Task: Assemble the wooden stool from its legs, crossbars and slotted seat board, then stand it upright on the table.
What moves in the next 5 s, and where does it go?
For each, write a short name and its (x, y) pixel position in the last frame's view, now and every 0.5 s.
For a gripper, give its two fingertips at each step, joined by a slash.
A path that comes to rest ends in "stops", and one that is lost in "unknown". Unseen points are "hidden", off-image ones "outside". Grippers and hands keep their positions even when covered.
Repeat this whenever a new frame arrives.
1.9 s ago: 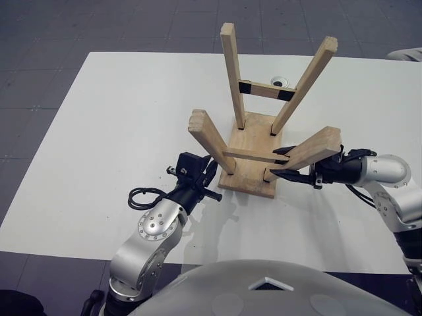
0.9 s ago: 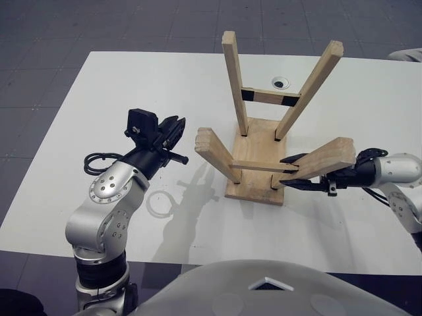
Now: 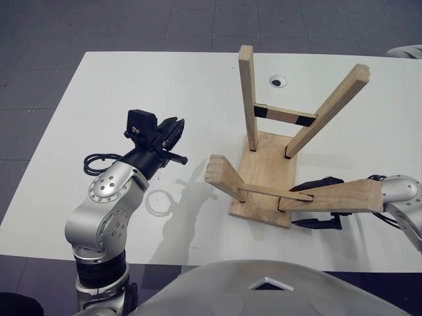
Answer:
left gripper: (177, 117)/(185, 119) (182, 130)/(190, 132) (182, 141)/(189, 142) (182, 140)/(189, 142) (182, 139)/(189, 140) (183, 138)/(189, 140) (184, 139)/(190, 141) (189, 153)/(194, 158) (196, 176)/(201, 186) (209, 192)/(214, 205) (231, 198)/(237, 210)
right gripper: (289, 190)/(291, 223) (329, 169)/(334, 214) (404, 109)/(374, 156) (359, 86)/(320, 143) (322, 98)/(288, 164) outside (341, 92)/(297, 154) (360, 87)/(316, 137) (393, 79)/(348, 110) (391, 74)/(348, 93) (338, 74)/(303, 95)

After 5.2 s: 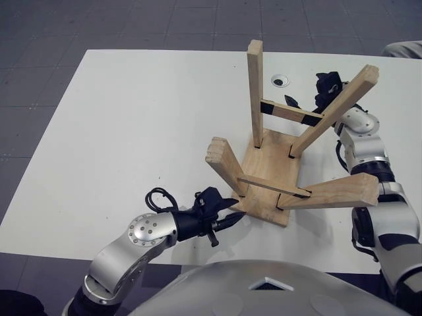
wooden stool: (278, 153) (279, 153) (279, 154) (273, 158) (272, 160) (272, 160) (272, 160) (272, 160) (272, 160) (270, 159) (267, 157)
left gripper: (239, 201)/(246, 213) (239, 193)/(247, 203) (234, 178)/(242, 186) (220, 151)/(228, 159) (203, 138)/(212, 147) (169, 132)/(178, 153) (159, 138)/(166, 179) (188, 138)/(194, 186) (218, 138)/(221, 192) (222, 150)/(226, 193) (221, 165)/(226, 191)
right gripper: (317, 74)/(285, 95) (319, 85)/(288, 109) (339, 102)/(306, 132) (333, 120)/(299, 149) (344, 121)/(308, 150) (381, 133)/(351, 167) (392, 163)/(376, 206) (363, 162)/(352, 207) (334, 162)/(327, 208) (321, 169)/(317, 203) (313, 177)/(311, 196)

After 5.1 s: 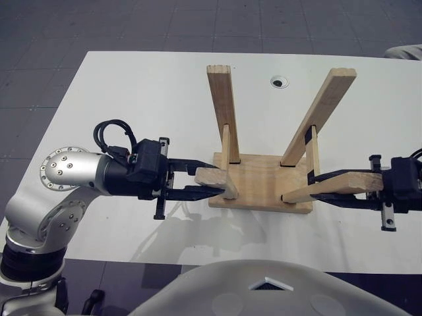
wooden stool: (266, 157) (264, 152) (261, 148) (259, 152) (258, 167) (257, 187) (261, 190) (263, 188) stops
left gripper: (221, 169)/(226, 191) (220, 164)/(224, 185) (218, 159)/(223, 180) (213, 159)/(219, 181) (205, 155)/(212, 178) (200, 139)/(207, 154) (216, 129)/(220, 129) (219, 126)/(216, 120) (205, 125)/(197, 121) (183, 148)/(176, 167) (175, 190)/(171, 237)
right gripper: (312, 178)/(310, 195) (307, 174)/(304, 190) (303, 169)/(298, 186) (299, 170)/(296, 187) (298, 170)/(299, 185) (295, 156)/(302, 165) (285, 138)/(292, 138) (286, 141)/(295, 137) (307, 142)/(319, 138) (340, 161)/(345, 178) (352, 206)/(353, 251)

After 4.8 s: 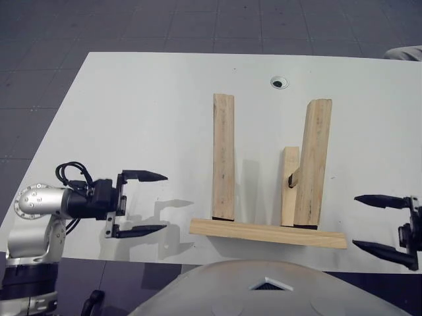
wooden stool: (264, 185) (264, 185) (264, 185) (263, 182) (260, 169) (258, 161) (262, 166) (268, 161) (275, 141) (276, 120) (272, 117)
left gripper: (168, 178)/(167, 226) (185, 207)/(177, 253) (200, 205)/(194, 244) (212, 202)/(208, 233) (208, 195)/(206, 216) (204, 189)/(202, 205) (198, 190)/(198, 206) (196, 176)/(197, 186) (202, 148)/(205, 144) (210, 110)/(214, 98) (207, 105)/(213, 69)
right gripper: (354, 198)/(352, 242) (349, 217)/(354, 265) (326, 217)/(326, 256) (306, 215)/(301, 245) (299, 205)/(294, 226) (297, 196)/(293, 213) (310, 191)/(308, 205) (320, 169)/(321, 177) (325, 135)/(329, 129) (321, 100)/(324, 87) (319, 105)/(322, 78)

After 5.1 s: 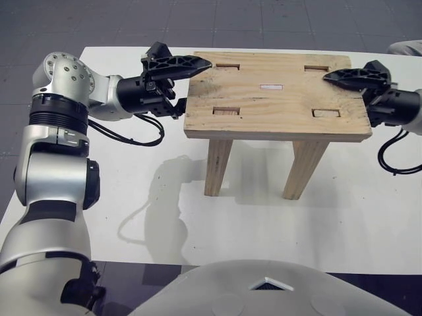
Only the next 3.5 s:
left gripper: (206, 105)/(212, 65) (190, 114)/(185, 89) (170, 99)/(171, 82) (147, 68)/(166, 55) (123, 38)/(160, 28) (135, 53)/(171, 45) (130, 67)/(167, 62) (134, 86)/(169, 84)
right gripper: (319, 109)/(322, 78) (338, 111)/(356, 78) (334, 93)/(342, 74) (316, 62)/(296, 69) (298, 32)/(250, 64) (297, 20)/(253, 41) outside (375, 105)/(340, 103)

